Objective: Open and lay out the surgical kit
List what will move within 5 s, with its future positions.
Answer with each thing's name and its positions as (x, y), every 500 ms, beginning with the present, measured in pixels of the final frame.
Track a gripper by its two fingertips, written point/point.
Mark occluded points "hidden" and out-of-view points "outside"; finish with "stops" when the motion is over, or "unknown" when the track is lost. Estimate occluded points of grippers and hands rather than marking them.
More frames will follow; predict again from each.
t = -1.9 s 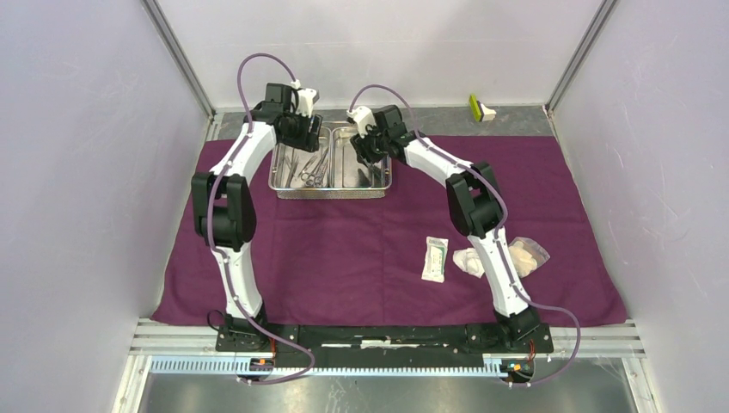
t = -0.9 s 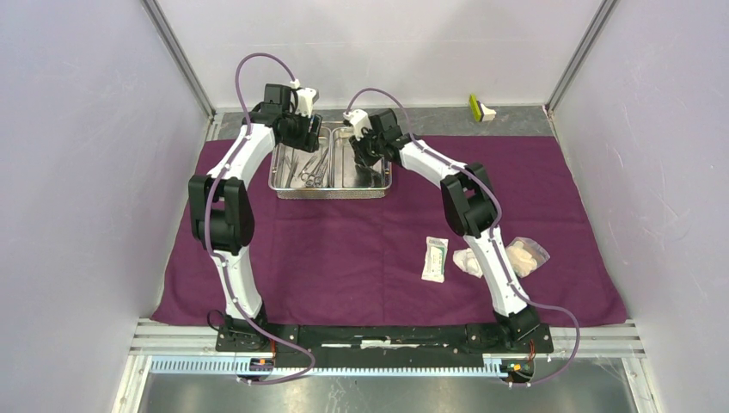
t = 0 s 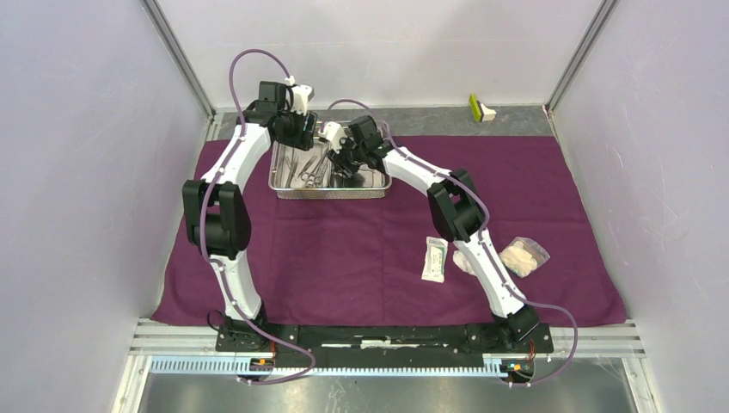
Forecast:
robot's left gripper: (293, 138)/(312, 145) (290, 138)/(310, 144) (290, 138)/(309, 144) (290, 138)/(309, 144) (290, 138)/(309, 144) (286, 141)/(305, 146) (286, 141)/(305, 146) (289, 142)/(308, 147) (324, 145)/(335, 159) (340, 142)/(342, 158) (344, 157)/(343, 170)
robot's right gripper: (336, 170)/(339, 163) (335, 166)/(339, 154) (338, 164)/(342, 151) (338, 169)/(342, 157) (338, 167)/(339, 162) (337, 162)/(337, 162) (337, 162)/(337, 162) (336, 154)/(336, 154) (365, 150)/(369, 141) (390, 142)/(396, 132) (395, 154)/(400, 146)

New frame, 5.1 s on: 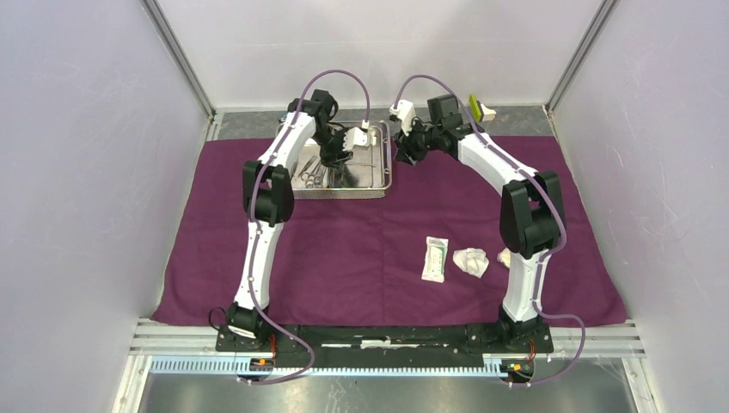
robot's left gripper: (344, 157)/(342, 170) (345, 160)/(343, 170) (339, 161)/(337, 171) (341, 158)/(338, 167) (340, 163)/(337, 169) (338, 172)/(337, 174) (339, 172)/(338, 174) (341, 170)/(341, 171) (343, 165)/(342, 167) (341, 156)/(341, 156) (343, 149)/(340, 157)
robot's right gripper: (396, 158)/(400, 149) (396, 162)/(401, 154) (398, 162)/(403, 154) (398, 166)/(403, 158) stops

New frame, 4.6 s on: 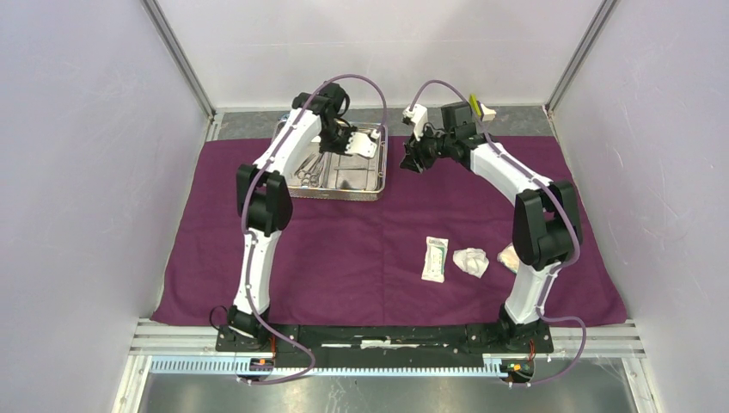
robot's left gripper: (341, 154)/(341, 154) (344, 151)/(341, 161) (341, 160)/(337, 172) (338, 162)/(335, 173) (336, 167)/(333, 174) (335, 169)/(333, 172) (335, 164)/(335, 164) stops
robot's right gripper: (401, 165)/(406, 156) (401, 169)/(407, 161) (402, 171)/(408, 162) (402, 172)/(408, 164) (403, 173)/(408, 165) (403, 175)/(409, 167) (403, 175)/(409, 167) (397, 164)/(403, 157) (376, 147)/(382, 142) (359, 139)/(365, 136) (351, 142)/(358, 140)

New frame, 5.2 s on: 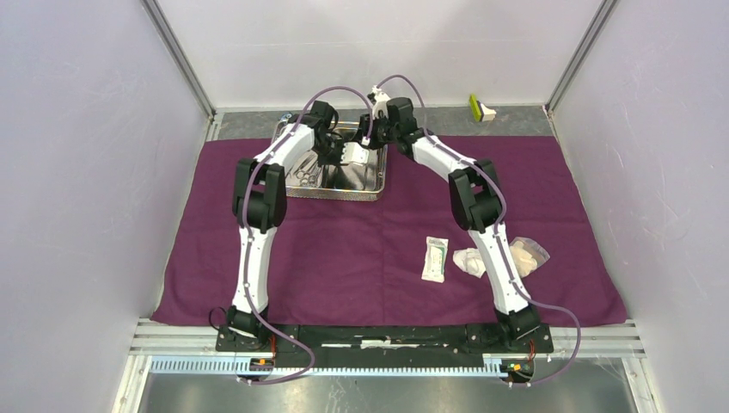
slim metal scalpel handle: (353, 161) hidden hidden hidden hidden hidden hidden hidden hidden hidden (351, 135)
robot's left gripper: (339, 166)/(339, 166) (338, 167)/(338, 167) (337, 169)/(337, 169) (337, 170)/(337, 170) (337, 170)/(337, 170) (336, 170)/(336, 170) (336, 171)/(336, 171) (335, 170)/(335, 170) (332, 169)/(331, 173) (328, 155)/(329, 159) (315, 125)/(326, 137)
robot's right gripper: (350, 144)/(358, 142) (347, 153)/(358, 151) (348, 150)/(360, 148) (342, 148)/(353, 146) (342, 144)/(352, 143) (342, 142)/(348, 142) (343, 143)/(343, 143) (342, 142)/(342, 142) (346, 137)/(346, 137) (344, 129)/(344, 129) (341, 116)/(341, 116)

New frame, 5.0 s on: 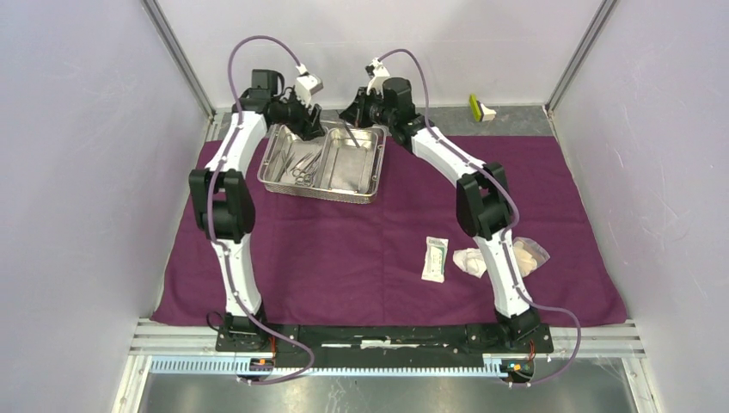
slim metal scalpel handle: (351, 135) (381, 147) (385, 183) (385, 180) (384, 180) (383, 181) (377, 186) (369, 194) stops
robot's left gripper: (314, 121)/(325, 134) (324, 126)/(338, 134) (355, 145)/(360, 147) (366, 149)/(368, 149) (369, 152)/(370, 152) (370, 151)/(370, 151) (368, 160)/(368, 160) (364, 170)/(364, 170) (363, 175)/(363, 175) (364, 173)/(364, 173) (356, 163)/(367, 168)
robot's right gripper: (342, 114)/(342, 114) (366, 128)/(366, 128) (373, 162)/(373, 162) (372, 158)/(372, 158) (372, 157)/(372, 157) (372, 158)/(372, 158) (372, 170)/(376, 165) (372, 205)/(376, 192) (370, 209)/(372, 198) (370, 208)/(370, 207) (370, 185)/(370, 185)

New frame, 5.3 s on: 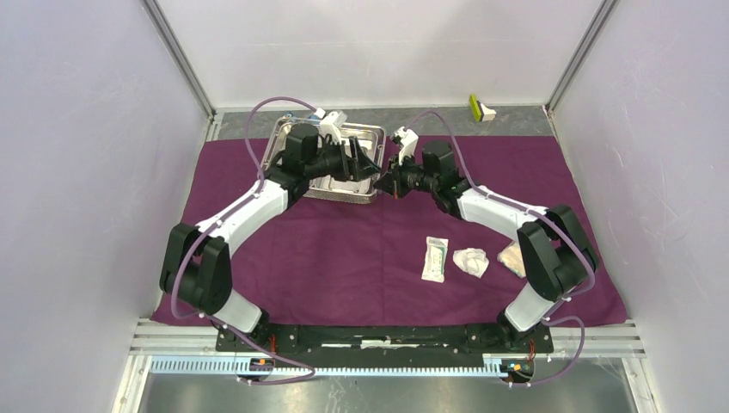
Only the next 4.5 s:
slim metal scalpel handle: (377, 186) (377, 186) (377, 186) (377, 186) (377, 186) (377, 186) (374, 186) (339, 196) (301, 229) (286, 242)
robot's left gripper: (363, 167)/(379, 168) (362, 170)/(376, 168) (369, 172)/(377, 171) (373, 173)/(379, 172) (375, 173)/(378, 172) (375, 171)/(378, 170) (373, 171)/(375, 170) (342, 182)/(345, 182) (299, 225)/(301, 226) (284, 237)/(286, 237)
robot's right gripper: (375, 184)/(375, 184) (377, 186)/(377, 186) (376, 187)/(376, 187) (376, 186)/(376, 186) (376, 187)/(376, 187) (375, 187)/(375, 187) (372, 188)/(375, 187) (374, 194)/(382, 186) (390, 201)/(397, 194) (391, 201)/(399, 194)

